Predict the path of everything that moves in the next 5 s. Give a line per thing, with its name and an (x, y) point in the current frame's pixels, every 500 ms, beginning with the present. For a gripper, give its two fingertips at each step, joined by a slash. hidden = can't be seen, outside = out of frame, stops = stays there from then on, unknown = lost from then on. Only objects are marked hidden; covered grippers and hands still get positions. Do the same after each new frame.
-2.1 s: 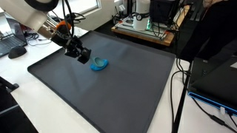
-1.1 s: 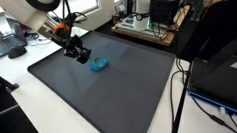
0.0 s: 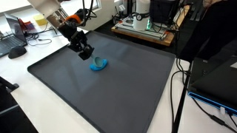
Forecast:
blue play dough: (98, 65) (97, 65) (92, 65) (90, 65) stops
teal spoon: (97, 61) (95, 61) (90, 61) (87, 60) (86, 59) (86, 56) (86, 51) (82, 47) (79, 42) (78, 41) (77, 43)
gripper: (89, 49)/(86, 54) (89, 48)/(86, 52) (86, 47)/(83, 51) (84, 46)/(82, 49) (83, 45)/(81, 47) (81, 43)/(78, 44) (83, 39)/(81, 40) (80, 38)/(78, 39) (75, 26)/(74, 27) (75, 24)/(76, 26) (74, 24)/(75, 28)

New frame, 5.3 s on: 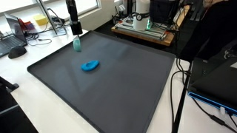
teal spoon: (77, 44) (79, 50) (81, 55) (81, 58) (82, 61) (83, 63) (83, 65) (79, 65) (79, 66) (79, 67) (79, 68)
gripper: (75, 26)/(76, 29) (79, 33)/(80, 38) (81, 40)/(84, 46) (82, 45)/(86, 52) (84, 50)/(88, 58) (85, 54)/(89, 62) (87, 57)/(91, 65) (81, 57)/(85, 65) (78, 57)/(83, 64) (77, 57)/(82, 63) (73, 57)/(77, 62)

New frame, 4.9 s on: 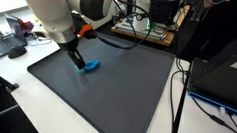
teal spoon: (80, 68) (77, 69) (74, 70) (72, 69) (74, 68) (77, 67) stops
gripper: (75, 57)/(79, 62) (71, 57)/(75, 62) (68, 56)/(70, 60) (66, 56)/(68, 60) (69, 54)/(71, 57) (69, 54)/(72, 57) (69, 53)/(72, 56) (68, 52)/(70, 54) (68, 52)/(69, 54) (69, 53)/(69, 54) (70, 53)/(70, 53)

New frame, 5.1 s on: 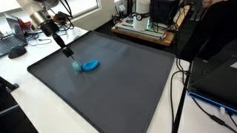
teal spoon: (76, 65) (74, 62) (73, 58) (78, 53) (82, 49) (84, 48) (84, 47) (85, 47) (86, 47) (87, 46) (91, 43)
gripper: (70, 53)/(70, 53) (69, 53)/(68, 53) (68, 47)/(68, 46) (71, 40)/(71, 38) (75, 36)/(77, 37) (77, 33)/(80, 35) (77, 32)/(81, 35) (81, 31)/(85, 36) (81, 31)/(85, 35) (81, 27)/(85, 32) (84, 27)/(88, 31)

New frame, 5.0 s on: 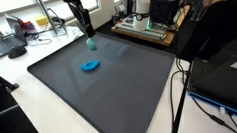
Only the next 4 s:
teal spoon: (91, 43) (92, 47) (91, 50) (91, 52) (92, 53) (93, 57) (92, 58) stops
gripper: (84, 27)/(88, 31) (84, 34)/(87, 37) (84, 37)/(85, 40) (85, 40)/(85, 43) (85, 41)/(85, 44) (86, 45)/(86, 48) (84, 46)/(85, 50) (83, 48)/(83, 51) (82, 49)/(82, 53)

